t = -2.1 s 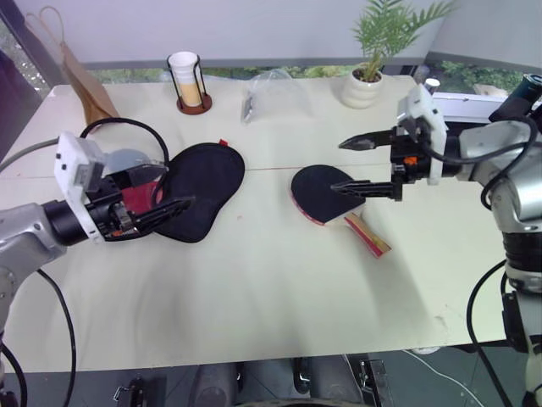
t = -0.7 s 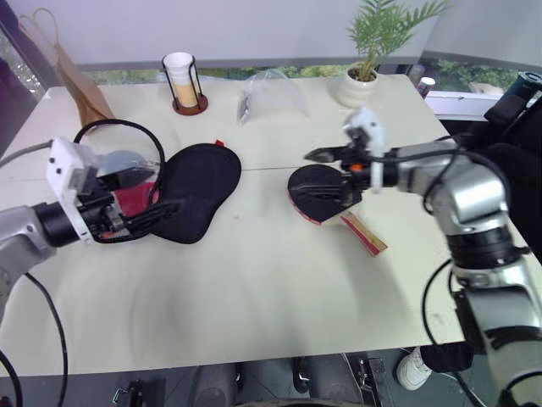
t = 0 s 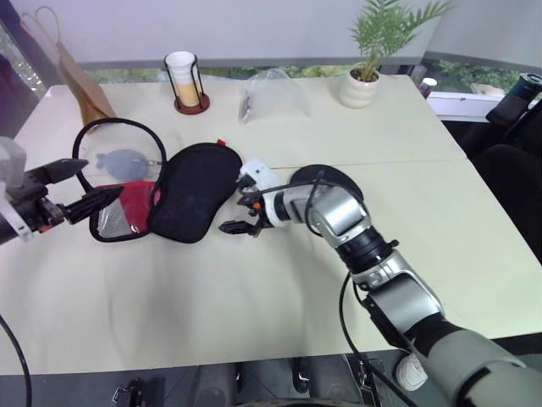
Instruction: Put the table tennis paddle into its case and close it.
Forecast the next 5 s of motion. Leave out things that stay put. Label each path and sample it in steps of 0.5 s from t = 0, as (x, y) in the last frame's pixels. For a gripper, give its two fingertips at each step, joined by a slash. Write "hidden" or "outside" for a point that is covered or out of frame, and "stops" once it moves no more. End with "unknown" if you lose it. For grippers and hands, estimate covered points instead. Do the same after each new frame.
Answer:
table tennis paddle: (335, 205) (330, 205) (326, 204) (330, 205) (335, 205) (335, 205) (334, 204) (334, 201) (334, 201) (332, 201) (331, 181)
black and red paddle case: (159, 186) (154, 187) (145, 190) (158, 201) (188, 219) (206, 236) (219, 245) (220, 246) (220, 246) (218, 248) (216, 250)
blue plush zipper keychain: (124, 165) (119, 166) (114, 169) (123, 172) (140, 180) (155, 194) (166, 203) stops
left gripper: (89, 162)/(124, 188) (85, 158)/(122, 184) (84, 163)/(122, 190) (85, 167)/(123, 193) (98, 165)/(135, 192) (111, 164)/(146, 192) (118, 165)/(151, 193) (122, 167)/(155, 195) (142, 166)/(172, 194) (148, 168)/(177, 195) (155, 162)/(183, 189)
right gripper: (235, 202)/(218, 227) (211, 211)/(194, 233) (198, 213)/(189, 224) (217, 213)/(216, 217) (261, 220)/(260, 224) (284, 230)/(282, 234) (301, 227)/(297, 239) (305, 210)/(298, 242) (354, 204)/(338, 228) (357, 215)/(346, 228) (353, 201)/(346, 209)

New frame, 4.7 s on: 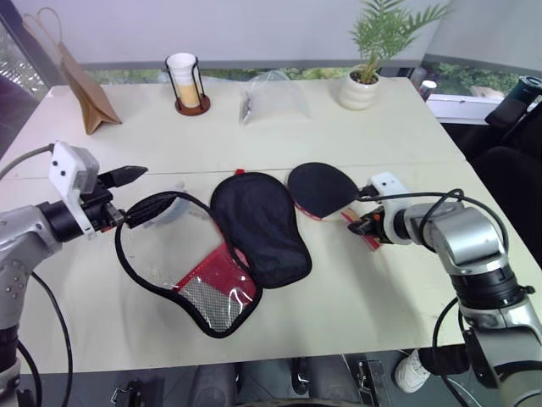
table tennis paddle: (331, 202) (330, 168) (291, 192) (269, 205) (267, 208) (264, 212) (265, 212) (265, 212) (268, 210) stops
black and red paddle case: (216, 250) (216, 250) (216, 250) (217, 248) (218, 244) (219, 242) (220, 242) (220, 242) (231, 237) (260, 223) (273, 219)
blue plush zipper keychain: (167, 207) (167, 207) (167, 207) (167, 206) (168, 203) (168, 203) (168, 203) (168, 203) (179, 195) (192, 190) (194, 190)
left gripper: (148, 169)/(178, 195) (159, 157)/(186, 185) (166, 155)/(192, 183) (172, 155)/(196, 182) (177, 156)/(201, 183) (178, 162)/(200, 189) (122, 171)/(146, 201) (97, 202)/(114, 237) (155, 206)/(168, 245) (220, 183)/(230, 218) (224, 175)/(235, 207)
right gripper: (355, 220)/(347, 227) (352, 189)/(345, 197) (319, 208)/(312, 215) (297, 217)/(290, 225) (287, 218)/(279, 226) (302, 188)/(282, 203) (311, 171)/(291, 198) (305, 181)/(297, 218) (309, 181)/(306, 224) (329, 159)/(319, 200) (335, 158)/(319, 193)

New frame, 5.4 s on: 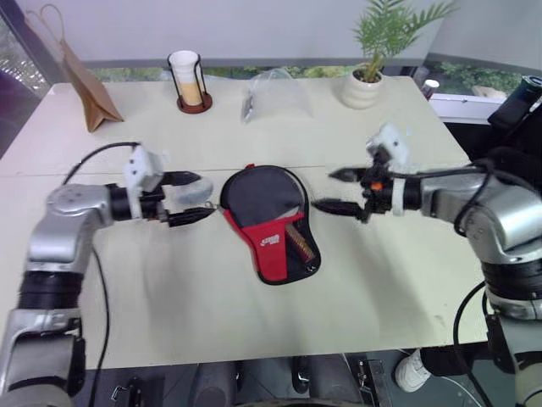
table tennis paddle: (270, 209) (270, 209) (258, 211) (258, 229) (271, 238) (282, 242) (285, 243) (283, 243) stops
black and red paddle case: (270, 222) (270, 222) (260, 224) (261, 242) (272, 250) (281, 253) (284, 254) (283, 255) (281, 255) stops
blue plush zipper keychain: (192, 190) (192, 190) (189, 191) (176, 211) (181, 217) (188, 217) (191, 217) (191, 217) (188, 218) (187, 218) (191, 217)
left gripper: (202, 177)/(217, 209) (169, 171)/(191, 200) (151, 166)/(178, 195) (145, 167)/(173, 195) (150, 167)/(177, 195) (158, 167)/(184, 195) (169, 166)/(192, 195) (167, 176)/(188, 208) (161, 187)/(179, 222) (162, 197)/(176, 230) (177, 206)/(185, 225)
right gripper: (328, 175)/(310, 203) (315, 230)/(300, 247) (299, 242)/(292, 253) (300, 262)/(293, 272) (303, 279)/(298, 285) (320, 280)/(309, 288) (359, 263)/(330, 277) (307, 205)/(293, 238) (270, 202)/(265, 238) (262, 215)/(261, 249) (263, 214)/(261, 248)

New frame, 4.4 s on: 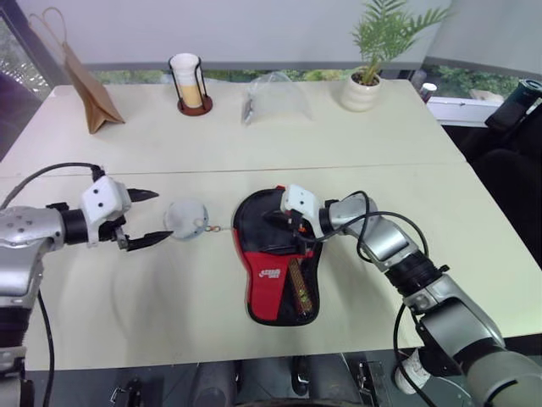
blue plush zipper keychain: (186, 219) (191, 217) (195, 216) (207, 192) (237, 160) (277, 154) (309, 159) (321, 166) (330, 181) stops
left gripper: (159, 195)/(174, 231) (174, 204)/(183, 226) (188, 214)/(191, 221) (207, 190)/(208, 194) (236, 159)/(238, 163) (279, 153)/(280, 158) (307, 155)/(311, 162) (308, 138)/(324, 158) (281, 113)/(305, 136) (265, 162)/(274, 197) (283, 199)/(291, 232)
right gripper: (262, 215)/(261, 249) (262, 215)/(261, 248) (263, 214)/(262, 247) (263, 213)/(260, 246) (263, 214)/(257, 245) (264, 215)/(256, 247) (265, 217)/(257, 248) (265, 217)/(256, 248) (273, 212)/(262, 243) (310, 189)/(298, 219) (336, 151)/(314, 175)

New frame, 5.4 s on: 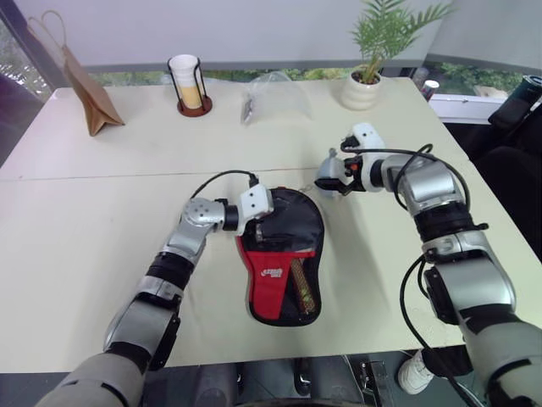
table tennis paddle: (281, 243) (281, 243) (281, 243) (284, 243) (287, 244) (287, 244) (287, 244) (287, 244) (286, 246) (285, 248) (286, 253)
blue plush zipper keychain: (331, 176) (334, 172) (344, 188) (360, 205) (365, 234) (366, 262) (365, 275) (362, 288) (355, 291) (346, 294) (349, 308)
right gripper: (332, 163)/(314, 181) (329, 169)/(322, 176) (340, 187)/(334, 193) (356, 204)/(351, 211) (362, 237)/(358, 244) (366, 263)/(362, 272) (370, 277)/(368, 287) (368, 283)/(368, 302) (359, 286)/(361, 304) (348, 287)/(351, 305) (350, 300)/(357, 320)

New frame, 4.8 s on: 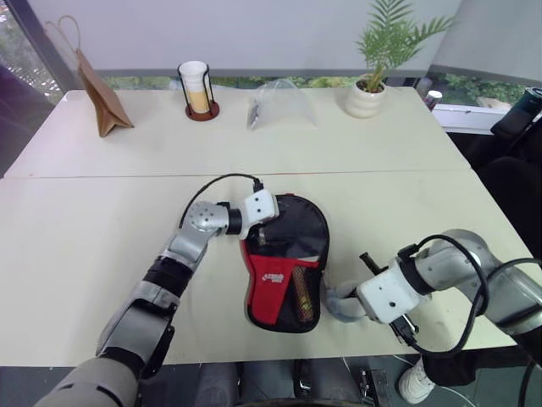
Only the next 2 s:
blue plush zipper keychain: (346, 302) (354, 317) (368, 348) (377, 325) (377, 307)
right gripper: (345, 296)/(351, 313) (357, 305)/(365, 330) (368, 333)/(376, 362) (362, 299)/(381, 343) (361, 273)/(379, 322)

